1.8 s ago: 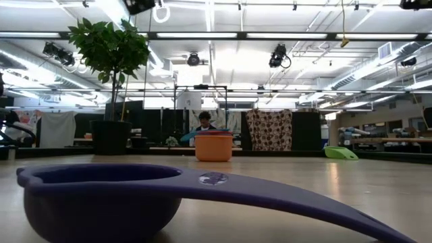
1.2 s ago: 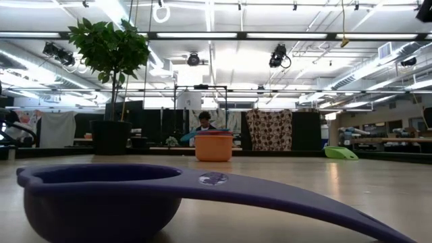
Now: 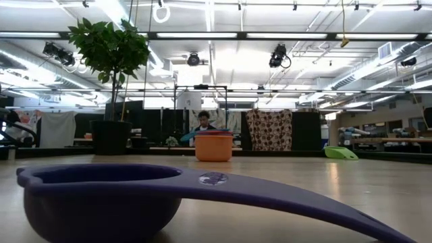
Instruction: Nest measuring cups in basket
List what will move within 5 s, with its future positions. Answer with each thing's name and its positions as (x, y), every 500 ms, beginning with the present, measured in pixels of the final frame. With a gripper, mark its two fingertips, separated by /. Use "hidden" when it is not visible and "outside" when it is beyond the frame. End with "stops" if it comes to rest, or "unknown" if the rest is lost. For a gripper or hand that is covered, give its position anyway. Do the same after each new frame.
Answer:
yellow measuring cup: hidden hidden hidden hidden hidden (404, 163) (378, 162) (378, 163) (383, 166) stops
robot's left gripper: outside outside outside outside outside outside outside outside outside outside (282, 49)/(290, 33)
robot's right gripper: outside outside outside outside outside (428, 197)/(431, 198) (389, 192)/(405, 195) (408, 154)/outside outside/(378, 8) outside outside

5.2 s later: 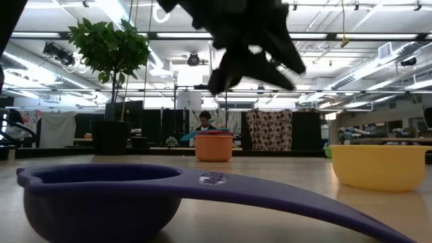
yellow measuring cup: (379, 167) (379, 167) (379, 167) (379, 167) (373, 162) (369, 156) (360, 150) (302, 99) (237, 83) (221, 93) (218, 108)
robot's left gripper: (294, 89)/(305, 75) (299, 129)/(314, 116) (311, 150)/(327, 138) (320, 152)/(337, 139) (330, 156)/(347, 142) (328, 172)/(342, 163) (336, 177)/(338, 175) (298, 106)/(300, 105) (222, 85)/(223, 84) (208, 95)/(209, 95) (207, 115)/(208, 114)

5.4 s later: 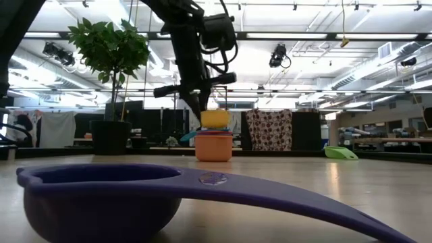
yellow measuring cup: (215, 119) (216, 122) (218, 125) (219, 127) (221, 132) stops
robot's left gripper: (203, 123)/(205, 123) (203, 133)/(204, 133) (206, 134)/(213, 133) (206, 126)/(214, 125) (207, 101)/(214, 98) (166, 99)/(172, 98) (167, 101)/(172, 100) (177, 108)/(182, 106) (176, 129)/(182, 127) (180, 142)/(186, 140) (187, 144)/(193, 142)
robot's right gripper: outside outside outside outside outside outside (239, 32)/(242, 47) (252, 80)/(257, 88) (260, 102)/(265, 109) (255, 122)/(256, 125) (249, 131)/(249, 131)

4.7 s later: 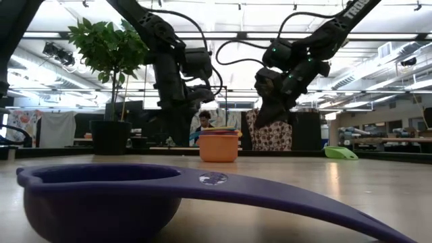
blue measuring cup: (213, 136) (217, 136) (221, 135) (223, 135) stops
robot's left gripper: (181, 146)/(188, 144) (189, 144)/(196, 141) (201, 139)/(207, 136) (204, 137)/(210, 134) (194, 142)/(200, 139) (204, 146)/(210, 143) (208, 148)/(214, 144) (210, 147)/(215, 144) (210, 141)/(215, 138) (205, 116)/(209, 112) (210, 98)/(214, 92)
robot's right gripper: (253, 127)/(254, 128) (243, 131)/(244, 131) (234, 134)/(234, 134) (239, 134)/(239, 134) (248, 139)/(248, 139) (244, 138)/(244, 138) (233, 145)/(234, 145) (232, 147)/(232, 147) (241, 144)/(241, 144) (257, 112)/(257, 112) (285, 98)/(285, 98)

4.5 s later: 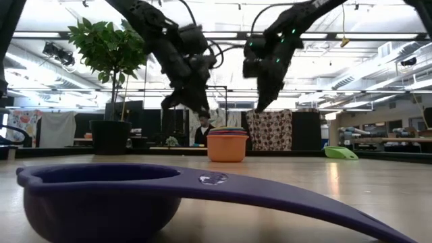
green measuring cup: (339, 153) (339, 153) (339, 153) (339, 153) (339, 153) (339, 153) (339, 153) (339, 151) (330, 152) (317, 151) (312, 149)
robot's left gripper: (205, 116)/(209, 112) (210, 98)/(214, 92) (212, 95)/(216, 88) (212, 96)/(216, 90) (212, 97)/(216, 90) (213, 96)/(217, 90) (217, 94)/(221, 87) stops
robot's right gripper: (257, 112)/(257, 112) (285, 98)/(285, 98) (301, 105)/(306, 106) (314, 119)/(321, 119) (329, 138)/(336, 137) (324, 142)/(331, 142) (324, 142)/(331, 142) (324, 159)/(330, 158) (317, 156)/(318, 156) (308, 157)/(308, 157) (311, 148)/(310, 148)

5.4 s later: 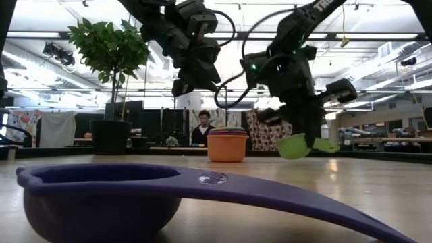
green measuring cup: (301, 146) (287, 154) (283, 156) stops
robot's left gripper: (217, 92)/(220, 85) (218, 88)/(220, 80) (218, 87)/(220, 79) (218, 87)/(220, 79) (216, 87)/(218, 79) (215, 87)/(217, 79) (220, 90)/(223, 83) (236, 76)/(238, 74) (209, 52)/(209, 52) (222, 43)/(224, 38) (247, 72)/(248, 56)
robot's right gripper: (309, 148)/(307, 148) (298, 160)/(296, 160) (315, 175)/(308, 174) (309, 161)/(291, 160) (302, 115)/(288, 116) (356, 69)/(343, 78) (423, 3)/(410, 17) outside outside outside outside

